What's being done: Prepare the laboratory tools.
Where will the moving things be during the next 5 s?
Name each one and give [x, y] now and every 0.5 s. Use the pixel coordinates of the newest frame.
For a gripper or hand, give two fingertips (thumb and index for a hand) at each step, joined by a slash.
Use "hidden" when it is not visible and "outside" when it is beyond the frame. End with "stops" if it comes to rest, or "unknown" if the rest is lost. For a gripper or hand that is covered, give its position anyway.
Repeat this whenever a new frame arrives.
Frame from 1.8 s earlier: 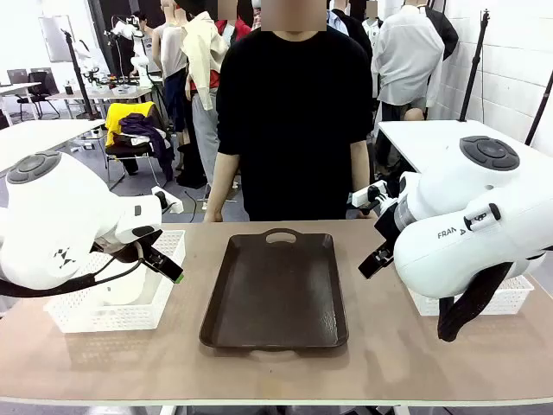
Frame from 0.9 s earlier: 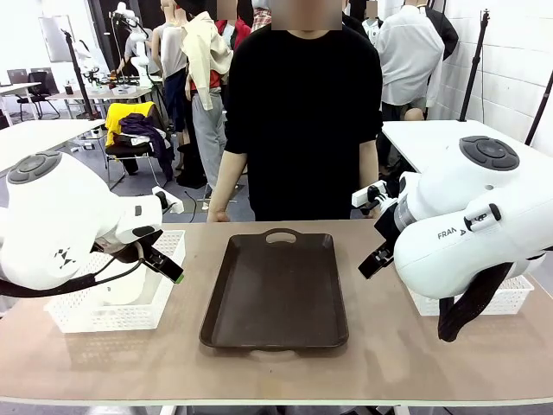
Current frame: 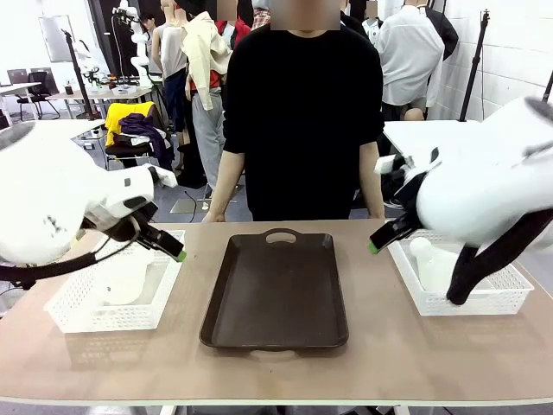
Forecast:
hand on the left: [225, 225]/[215, 237] [226, 225]/[215, 237] [229, 225]/[219, 237] [238, 226]/[229, 239] [245, 227]/[237, 239] [248, 227]/[241, 239] [250, 227]/[242, 239] [249, 228]/[242, 240] [249, 228]/[242, 240] [250, 228]/[243, 240] [256, 229]/[250, 241]
hand on the right: [369, 223]/[378, 235] [367, 223]/[376, 235] [370, 221]/[380, 233] [400, 203]/[413, 204] [417, 192]/[432, 193] [416, 192]/[427, 209] [412, 190]/[420, 210] [408, 189]/[416, 211] [406, 190]/[413, 213] [402, 193]/[410, 216] [391, 204]/[398, 221]
robot's left gripper: [182, 258]/[154, 246] [158, 212]/[147, 225] [131, 187]/[135, 214] [111, 184]/[123, 217] stops
robot's right gripper: [402, 236]/[372, 249] [426, 211]/[409, 205] [433, 196]/[436, 171] [432, 203]/[439, 175] [425, 204]/[431, 177] [427, 204]/[433, 177] [427, 204]/[433, 177] [438, 202]/[431, 179] [444, 206]/[412, 197] [443, 217]/[407, 215] [437, 231]/[401, 229]

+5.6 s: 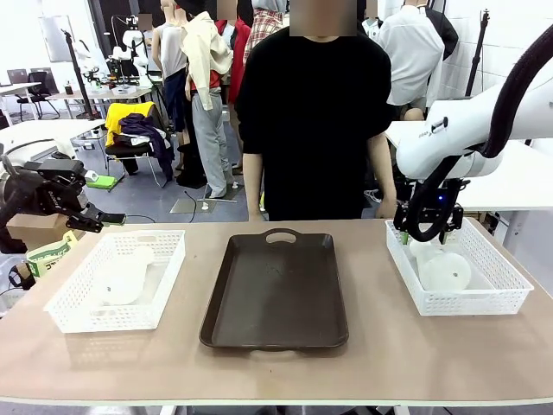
translucent white conical flask: [442, 266] [442, 266] [442, 266] [442, 266] [442, 266] [446, 266] [448, 266] [448, 266] [449, 266] [449, 265] [459, 258]
hand on the left: [263, 229]/[257, 241] [263, 229]/[257, 241] [262, 229]/[257, 241] [262, 229]/[256, 241] [261, 229]/[256, 241] [261, 229]/[256, 241] [264, 228]/[258, 240] [269, 220]/[263, 230] [271, 209]/[265, 220] [268, 195]/[262, 214] [269, 196]/[263, 218]
hand on the right: [378, 218]/[385, 227] [368, 222]/[374, 233] [363, 223]/[369, 235] stops
robot's right gripper: [441, 244]/[405, 243] [442, 248]/[406, 249] [441, 245]/[406, 248] [440, 246]/[405, 249] [440, 253]/[410, 255] [438, 257]/[419, 259] [440, 256]/[421, 258] [439, 256]/[420, 258] [439, 256]/[420, 258] [439, 256]/[420, 257] [454, 240]/[433, 242]

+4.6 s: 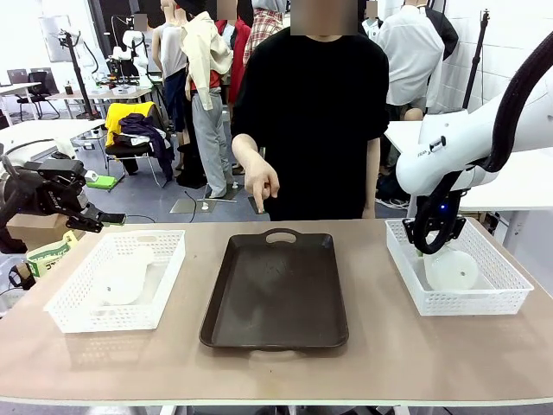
translucent white conical flask: [449, 265] [462, 256] [473, 250] [480, 241] [457, 224] [404, 215] [367, 224] [344, 229] stops
hand on the left: [268, 192]/[261, 213] [269, 196]/[263, 218] [269, 198]/[263, 220] [269, 199]/[263, 221] [268, 197]/[261, 216] [264, 186]/[250, 191] [260, 154]/[240, 127] [258, 139]/[236, 92] [260, 146]/[240, 99] [262, 154]/[245, 106] [242, 174]/[236, 177]
robot's right gripper: [440, 254]/[421, 256] [457, 236]/[436, 238] [470, 225]/[448, 227] [471, 230]/[449, 231] [441, 203]/[421, 206] [382, 195]/[364, 199] [331, 208]/[316, 215] [323, 211]/[307, 216] stops

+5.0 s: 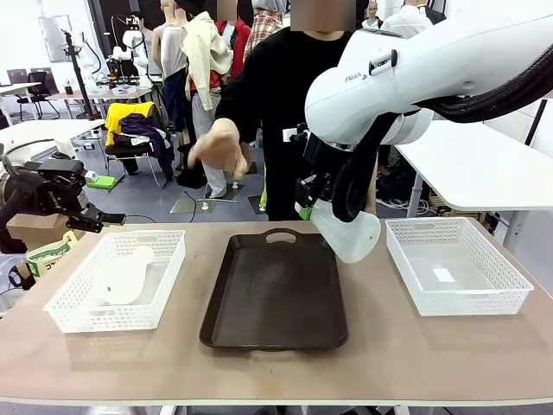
translucent white conical flask: [343, 229] [343, 229] [343, 229] [343, 229] [332, 226] [308, 219] [279, 211] [256, 208] [242, 222] [233, 230] [227, 241]
hand on the left: [242, 174]/[236, 177] [256, 170]/[234, 201] [252, 190]/[237, 179] [265, 185]/[252, 188] [272, 204]/[262, 212] [269, 220]/[261, 229] [262, 223]/[254, 234] [257, 225]/[251, 237] [257, 225]/[251, 237] outside outside
robot's right gripper: [320, 212]/[304, 217] [320, 212]/[304, 217] [320, 212]/[304, 217] [320, 212]/[304, 217] [319, 211]/[303, 217] [273, 189]/[260, 195] [241, 177]/[230, 185] [240, 179]/[229, 187] [221, 198]/[213, 207] [216, 202]/[209, 214] [209, 213]/[203, 225]

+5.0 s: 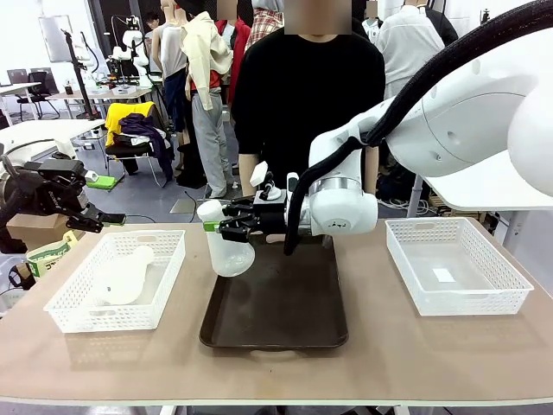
translucent white conical flask: [227, 241] [254, 233] [257, 243] [260, 246] [265, 247] stops
hand on the left: outside outside outside outside outside outside outside [279, 214]/[273, 225] [260, 196]/[252, 204] [169, 191]/[142, 199] [160, 209]/[137, 225]
robot's right gripper: [209, 213]/[203, 225] [239, 206]/[232, 216] [244, 215]/[237, 224] [250, 217]/[241, 229] [272, 218]/[257, 234] [278, 217]/[263, 234] [278, 218]/[263, 234] [278, 218]/[263, 234] [278, 218]/[263, 234] [278, 217]/[264, 234] [340, 204]/[325, 216]

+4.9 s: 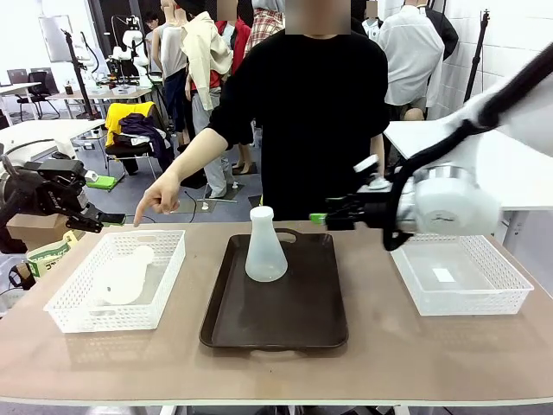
hand on the left: [159, 209]/[136, 226] [163, 206]/[140, 223] [167, 205]/[145, 222] [173, 202]/[151, 219] [177, 198]/[156, 216] [179, 200]/[158, 216] [182, 201]/[160, 218] [184, 201]/[163, 216] [186, 201]/[165, 217] [196, 197]/[182, 200] [251, 205]/[241, 208]
robot's left gripper: [114, 187]/[125, 220] [114, 187]/[125, 220] [114, 187]/[125, 220] [104, 159]/[104, 174] [125, 205]/[109, 192] [133, 253]/[105, 242] [152, 242]/[120, 241] [156, 251]/[124, 250] [160, 259]/[128, 258] [158, 261]/[127, 261] [153, 264]/[135, 264]
robot's right gripper: [323, 205]/[308, 219] [387, 208]/[369, 217] [396, 208]/[378, 216] stops

